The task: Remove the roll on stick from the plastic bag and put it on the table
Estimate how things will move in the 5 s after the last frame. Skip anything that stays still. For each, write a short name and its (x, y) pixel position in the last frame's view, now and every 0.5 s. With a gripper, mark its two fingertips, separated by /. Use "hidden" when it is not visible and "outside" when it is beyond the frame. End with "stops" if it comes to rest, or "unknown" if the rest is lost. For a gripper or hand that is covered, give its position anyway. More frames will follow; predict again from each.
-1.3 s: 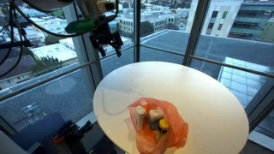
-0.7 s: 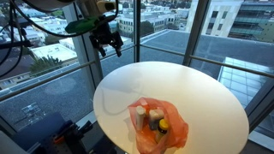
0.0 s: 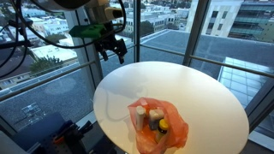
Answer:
white roll-on stick: (140, 118) (140, 118) (140, 118) (140, 118) (140, 118) (140, 118) (140, 118) (140, 118) (139, 117) (135, 105) (127, 90)
gripper: (122, 64)/(107, 61) (129, 76)/(114, 70) (133, 85)/(117, 78) (133, 86)/(117, 80) (141, 97)/(125, 90) (146, 109)/(130, 101) (148, 113)/(131, 106) (145, 114)/(135, 110) (144, 113)/(138, 110) (140, 100)/(134, 98) (131, 82)/(125, 81)

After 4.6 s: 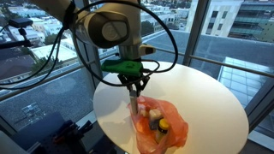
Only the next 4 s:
white roll-on stick: (134, 102) (126, 87) (121, 87) (117, 88) (117, 90) stops
gripper: (138, 96)/(132, 95) (129, 79)/(124, 79) (122, 75)/(117, 74) (120, 81)/(115, 80) (121, 87)/(116, 86) (125, 85)/(114, 83) (127, 79)/(114, 75) (122, 75)/(109, 69) (116, 65)/(103, 59)

